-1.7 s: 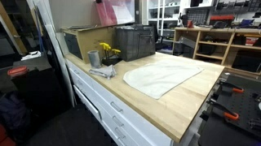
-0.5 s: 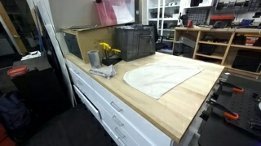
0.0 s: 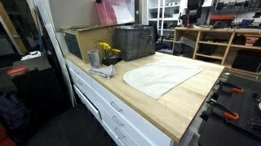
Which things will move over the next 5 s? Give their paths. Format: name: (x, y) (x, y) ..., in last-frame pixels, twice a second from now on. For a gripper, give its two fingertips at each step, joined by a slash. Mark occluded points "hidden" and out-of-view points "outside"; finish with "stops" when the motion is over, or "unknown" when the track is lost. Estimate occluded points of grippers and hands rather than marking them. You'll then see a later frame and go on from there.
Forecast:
gripper: (195, 19)/(192, 23) (181, 48)/(175, 55) (171, 62)/(164, 69) (158, 70)/(150, 77) (145, 74)/(136, 80) (136, 75)/(126, 81) (131, 74)/(121, 80) (132, 75)/(123, 81) (132, 75)/(123, 82) (133, 74)/(124, 82) (133, 75)/(127, 81)

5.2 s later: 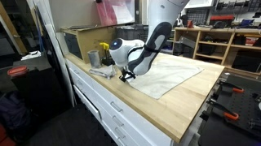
white patterned towel: (161, 77) (162, 76) (163, 76) (165, 75) (168, 73) (169, 72) (170, 71) (172, 70) (173, 67) (174, 67) (176, 69)
gripper: (132, 77)/(128, 81) (134, 79)/(133, 79) (135, 72)/(135, 73) (140, 66)/(140, 66) (149, 62)/(149, 62) (155, 57)/(155, 58) (159, 54)/(159, 54) (162, 51)/(162, 51) (167, 48)/(167, 48) (169, 46)/(169, 46) (170, 43)/(166, 46)

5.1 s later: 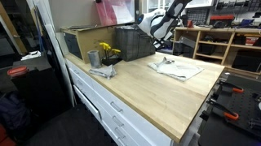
gripper: (170, 42)/(166, 47) (168, 49)/(159, 56) (165, 60)/(154, 66) (166, 65)/(155, 69) (167, 68)/(156, 71) (168, 68)/(157, 71) (165, 67)/(156, 70) (162, 70)/(159, 71) (162, 69)/(161, 70) (162, 65)/(162, 65) (171, 60)/(171, 60)

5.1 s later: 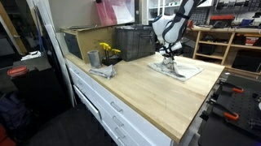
gripper: (173, 59)/(173, 59) (187, 57)/(187, 57) (197, 55)/(197, 55) (200, 55)/(197, 56) (198, 53)/(188, 57) (189, 56)/(177, 59) (181, 57)/(169, 58) (180, 59)/(168, 61) (179, 58)/(168, 59) (180, 61)/(171, 61) (178, 62)/(173, 61)

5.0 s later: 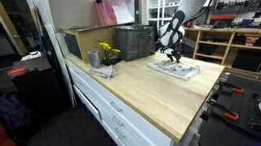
gripper: (178, 62)/(173, 61) (176, 62)/(175, 61) (173, 60)/(173, 60) (170, 55)/(169, 55) (169, 53)/(169, 53) (168, 52)/(168, 52) (164, 49)/(164, 49) (163, 48)/(163, 48) (165, 47)/(165, 47) (166, 48)/(166, 47) (168, 47)/(166, 45)

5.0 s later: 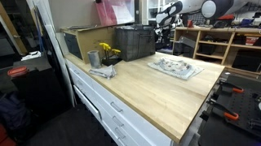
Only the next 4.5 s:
gripper: (168, 47)/(166, 45) (171, 50)/(169, 47) (177, 54)/(171, 52) (186, 54)/(177, 54) (195, 59)/(184, 60) (199, 63)/(187, 63) (200, 65)/(188, 65) (201, 67)/(189, 66) (199, 67)/(190, 67) (195, 68)/(193, 67)

